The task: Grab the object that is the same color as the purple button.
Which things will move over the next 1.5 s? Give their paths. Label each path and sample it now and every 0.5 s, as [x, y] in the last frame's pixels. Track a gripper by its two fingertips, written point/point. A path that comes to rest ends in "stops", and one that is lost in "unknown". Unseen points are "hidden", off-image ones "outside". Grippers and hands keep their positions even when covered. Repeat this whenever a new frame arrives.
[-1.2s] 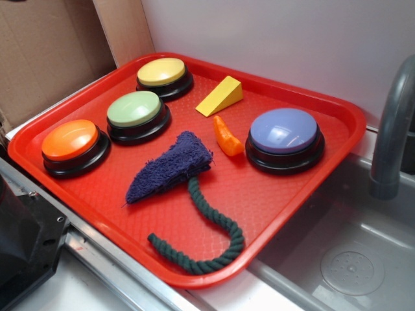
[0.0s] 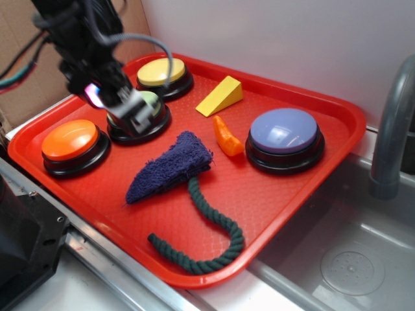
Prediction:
robot's right gripper: [110, 109]/[143, 128] [144, 156]/[173, 182] [157, 177]/[181, 205] [160, 180]/[176, 198]

